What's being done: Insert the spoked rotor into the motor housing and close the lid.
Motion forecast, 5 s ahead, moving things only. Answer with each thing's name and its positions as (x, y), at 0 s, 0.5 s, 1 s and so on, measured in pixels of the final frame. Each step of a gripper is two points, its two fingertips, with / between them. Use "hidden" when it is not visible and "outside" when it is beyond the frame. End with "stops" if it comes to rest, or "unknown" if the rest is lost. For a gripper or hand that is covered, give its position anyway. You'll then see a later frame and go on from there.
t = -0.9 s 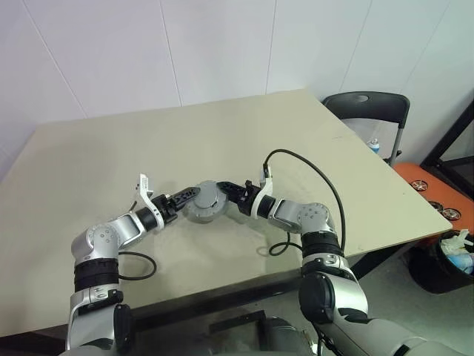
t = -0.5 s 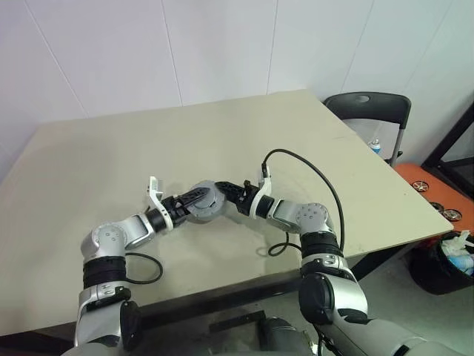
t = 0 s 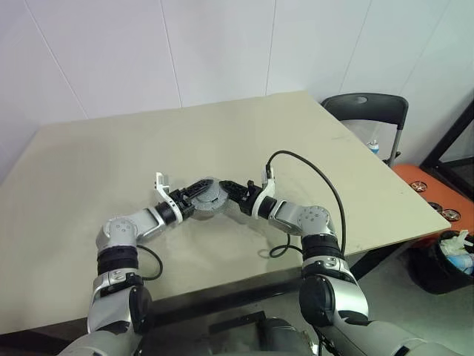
round gray motor housing: (208, 197) (210, 190) (209, 182) (208, 173) (185, 170) (149, 179) (130, 187) (123, 193) (118, 198) (127, 194) (127, 194)
left gripper: (213, 181)/(207, 195) (211, 174)/(206, 188) (207, 166)/(203, 181) (202, 158)/(200, 173) (178, 155)/(178, 170) (142, 165)/(144, 179) (123, 174)/(126, 188) (110, 181)/(115, 195) (81, 195)/(89, 207) (111, 159)/(93, 178) (177, 162)/(153, 156)
right gripper: (219, 182)/(223, 194) (220, 177)/(224, 188) (220, 170)/(225, 184) (219, 164)/(226, 180) (220, 158)/(226, 175) (222, 152)/(229, 169) (223, 150)/(230, 166) (224, 151)/(230, 167) (223, 154)/(230, 169) (221, 170)/(227, 177) (250, 157)/(270, 158)

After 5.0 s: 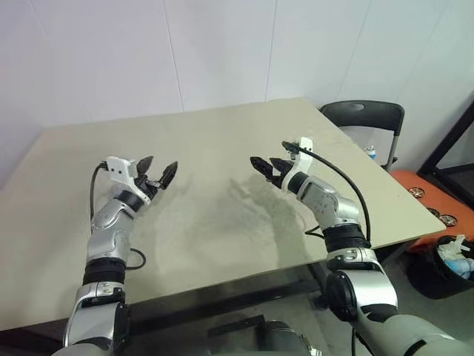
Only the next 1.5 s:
left gripper: (177, 162)/(153, 156) (192, 168)/(169, 158) (193, 174)/(170, 163) (193, 178)/(170, 167)
right gripper: (250, 157)/(270, 158) (264, 157)/(285, 152) (263, 160)/(285, 153) (261, 160)/(283, 152)

